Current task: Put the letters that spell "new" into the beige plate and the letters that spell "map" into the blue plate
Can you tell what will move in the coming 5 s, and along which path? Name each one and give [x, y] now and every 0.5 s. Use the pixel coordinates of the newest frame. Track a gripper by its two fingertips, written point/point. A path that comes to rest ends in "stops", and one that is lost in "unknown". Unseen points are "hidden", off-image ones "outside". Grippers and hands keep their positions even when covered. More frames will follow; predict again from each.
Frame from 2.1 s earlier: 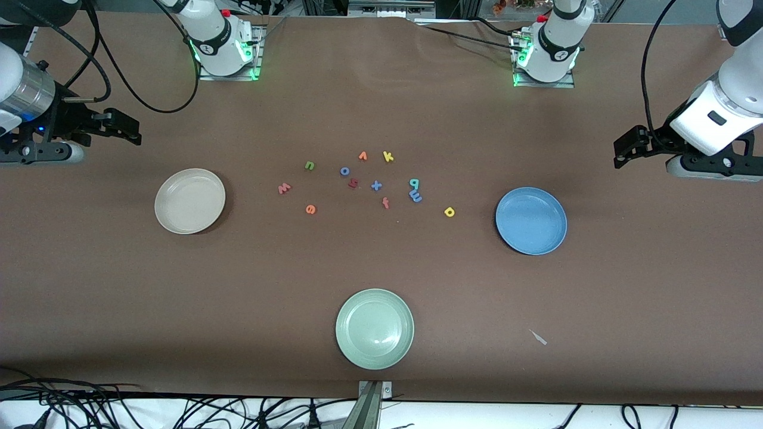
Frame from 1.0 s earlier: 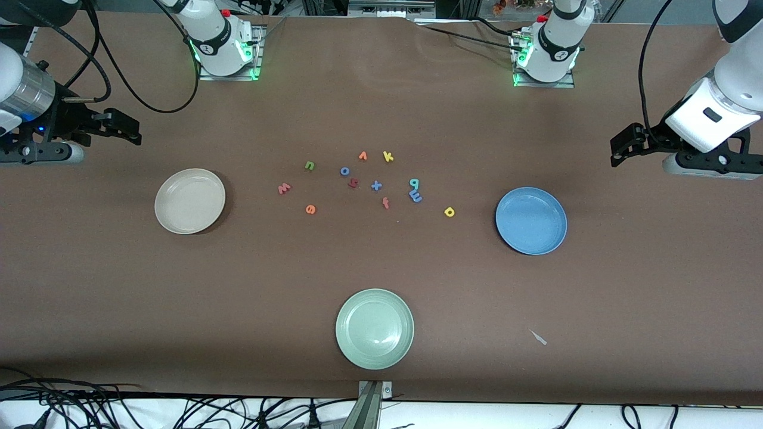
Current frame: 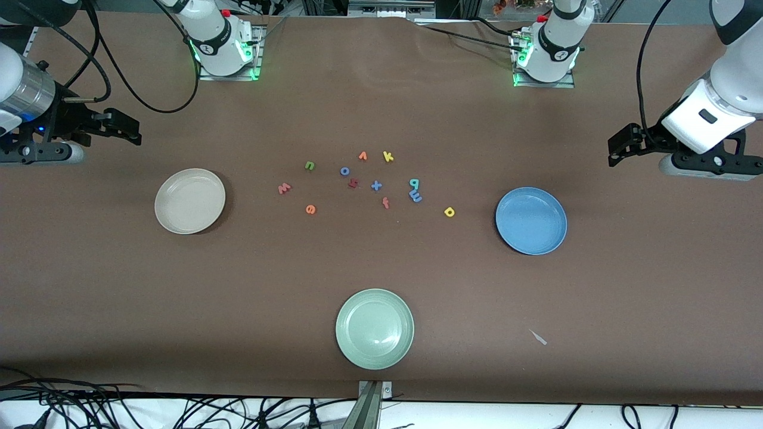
robot's left gripper: [611, 162]/[659, 166] [597, 165]/[644, 170] [595, 165]/[642, 171] [598, 166]/[645, 171] [597, 167]/[644, 172] [591, 168]/[638, 174] [589, 169]/[636, 176] [558, 169]/[603, 179] [477, 180]/[517, 187] [405, 174]/[438, 174] [399, 175]/[428, 178]
robot's right gripper: [93, 142]/[138, 141] [93, 142]/[138, 141] [93, 142]/[138, 141] [93, 142]/[138, 141] [93, 142]/[138, 141] [93, 142]/[138, 141] [93, 142]/[138, 141] [93, 142]/[139, 141] [105, 151]/[149, 150] [147, 176]/[188, 176] [196, 178]/[231, 190]

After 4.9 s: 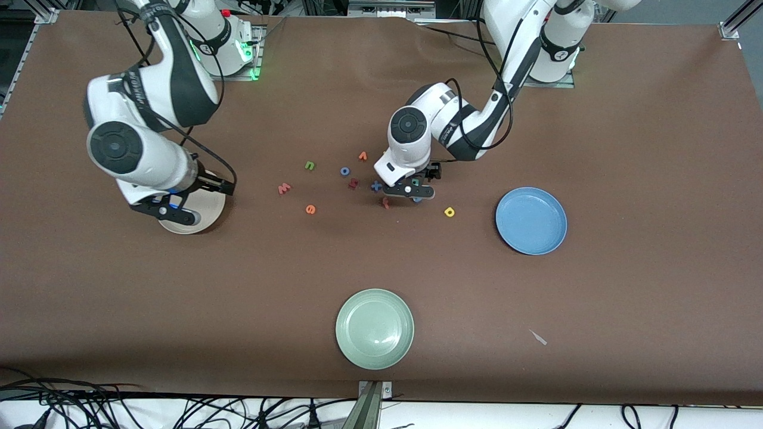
red letter w: [284, 188] [284, 188] [284, 188] hidden hidden hidden hidden hidden hidden hidden [196, 204]
teal letter p: [414, 184] [414, 184] [414, 184] hidden [420, 184] hidden hidden hidden hidden hidden [523, 225]
robot's left gripper: [397, 176]/[427, 178] [403, 176]/[426, 180] [408, 178]/[421, 181] [409, 182]/[418, 184] [409, 182]/[418, 183] [449, 185]/[459, 188] [516, 210]/[526, 213] [516, 218]/[533, 223] [479, 209]/[513, 215] [445, 205]/[476, 197] [438, 214]/[464, 199]
robot's right gripper: [188, 178]/[225, 189] [229, 170]/[257, 189] [253, 169]/[275, 189] [269, 176]/[288, 197] [275, 178]/[293, 198] [279, 182]/[293, 198] [284, 188]/[289, 194] [275, 186]/[281, 192] [233, 190]/[242, 194] [197, 197]/[206, 199] [185, 197]/[200, 198]

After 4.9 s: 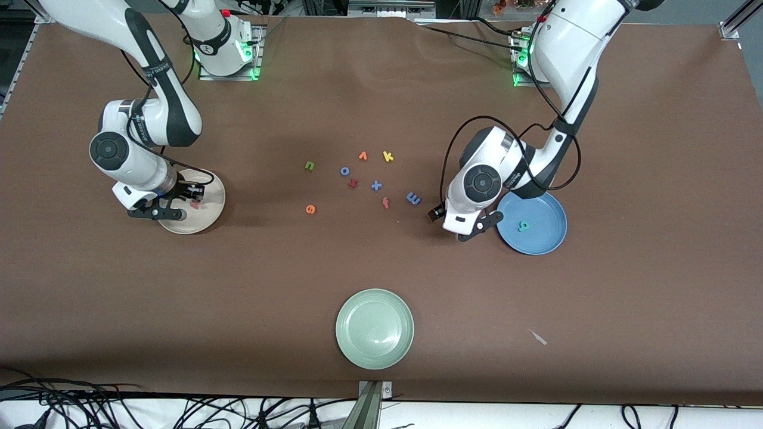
robot's left gripper: [437, 213]/[464, 198] [439, 217]/[456, 206] [441, 213]/[449, 209] [459, 205]/[468, 202] [517, 214]/[527, 213] [500, 209]/[525, 209] [445, 196]/[478, 191] [398, 196]/[424, 179] [395, 204]/[416, 184] [401, 202]/[419, 184] [409, 201]/[417, 192]
robot's right gripper: [186, 198]/[198, 199] [207, 182]/[238, 188] [261, 161]/[292, 167] [284, 154]/[312, 161] [296, 157]/[323, 163] [297, 157]/[323, 163] [300, 160]/[321, 165] [301, 162]/[318, 165] [305, 163]/[314, 165] [304, 165]/[312, 167] [270, 172]/[278, 174]

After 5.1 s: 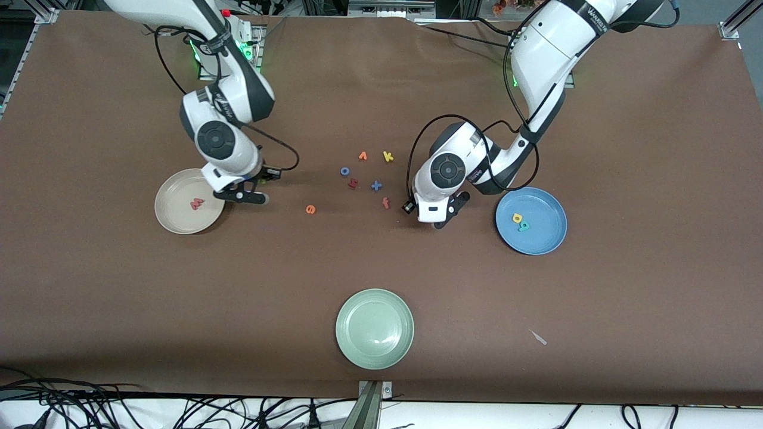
green letter n: hidden [229, 193] hidden [212, 211] stops
robot's left gripper: [411, 202]/[418, 194] [411, 205]/[417, 199] [440, 204]/[447, 198] [496, 224]/[505, 220] [530, 229]/[539, 226] [554, 224]/[564, 222] [536, 213]/[546, 212] [538, 228]/[572, 230] [563, 231]/[606, 235] [592, 186]/[644, 193] [629, 167]/[680, 175]
robot's right gripper: [260, 176]/[268, 177] [222, 190]/[231, 190] [197, 198]/[206, 197] [187, 200]/[217, 198] [231, 197]/[264, 198] [285, 208]/[316, 212] [295, 210]/[325, 214] [299, 211]/[323, 215] [303, 212]/[321, 214] stops

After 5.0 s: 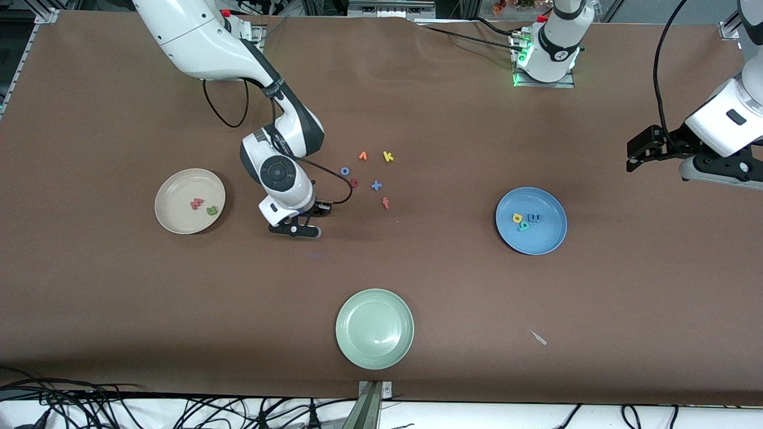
robot's left gripper: [629, 167]/[680, 175] [625, 155]/[675, 164] [620, 151]/[670, 161] [622, 151]/[673, 160] [629, 152]/[680, 161] [631, 156]/[682, 164] [625, 158]/[676, 167] [622, 159]/[672, 169] [625, 160]/[676, 169] [630, 157]/[682, 166] [631, 157]/[683, 165]
robot's right gripper: [307, 213]/[316, 214] [278, 215]/[288, 215] [229, 212]/[239, 210] [196, 200]/[206, 198] [187, 196]/[211, 190] [168, 187]/[203, 179] [147, 167]/[186, 159] [137, 164]/[179, 154] [87, 137]/[136, 132] [83, 135]/[131, 135] [72, 137]/[120, 137]

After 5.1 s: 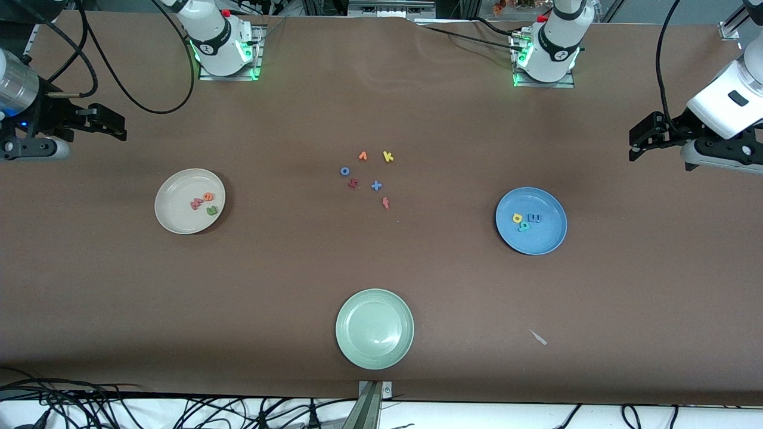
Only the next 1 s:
robot's right gripper: [76, 138]/[124, 137] [82, 146]/[130, 143] [80, 154]/[128, 152]

